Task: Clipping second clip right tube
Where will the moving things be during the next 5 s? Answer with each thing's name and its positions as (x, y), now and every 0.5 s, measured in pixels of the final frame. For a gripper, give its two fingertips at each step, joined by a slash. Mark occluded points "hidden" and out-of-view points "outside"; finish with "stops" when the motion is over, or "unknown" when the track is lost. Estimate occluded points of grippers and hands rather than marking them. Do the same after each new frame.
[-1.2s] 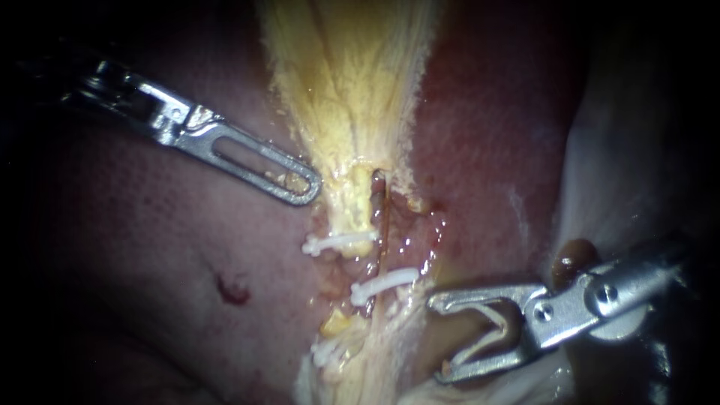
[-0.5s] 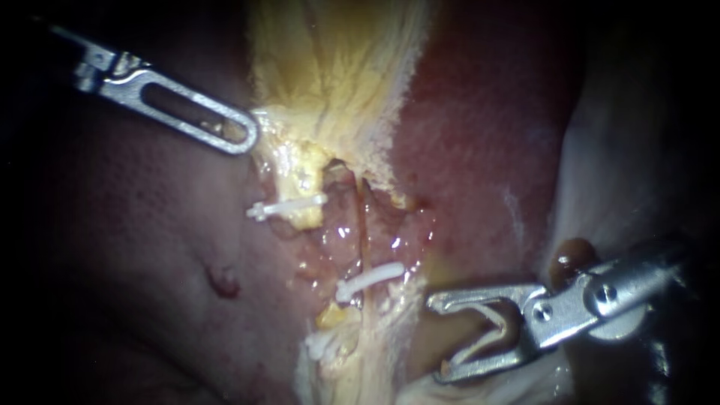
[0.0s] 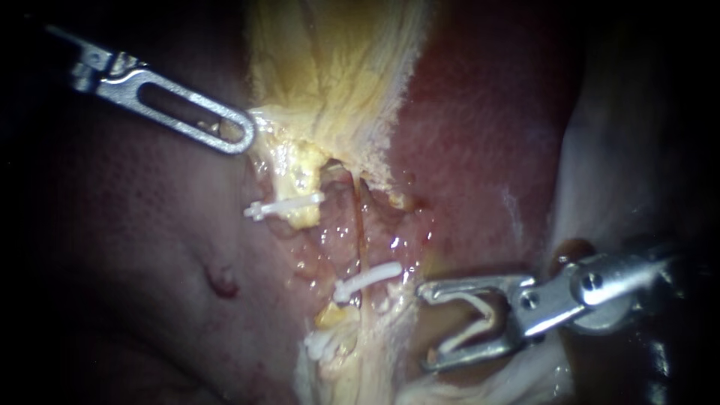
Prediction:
white surgical clip: (467, 320) (437, 286) (414, 257) (393, 252) (378, 270) (366, 283) (362, 288) (364, 295) (365, 301) (367, 299) (369, 294)
curved white locking clip: (368, 279) (368, 279) (368, 279) (367, 279) (363, 284) (357, 290) (356, 296) (358, 301) (360, 306) (363, 305) (368, 303)
right gripper: (420, 290)/(424, 367) (395, 259)/(395, 330) (378, 234)/(373, 297) (361, 231)/(351, 289) (344, 252)/(339, 309) (328, 267)/(329, 323) (321, 273)/(326, 329) (319, 280)/(330, 338) (317, 287)/(334, 347) (321, 292)/(334, 332) (327, 298)/(333, 312)

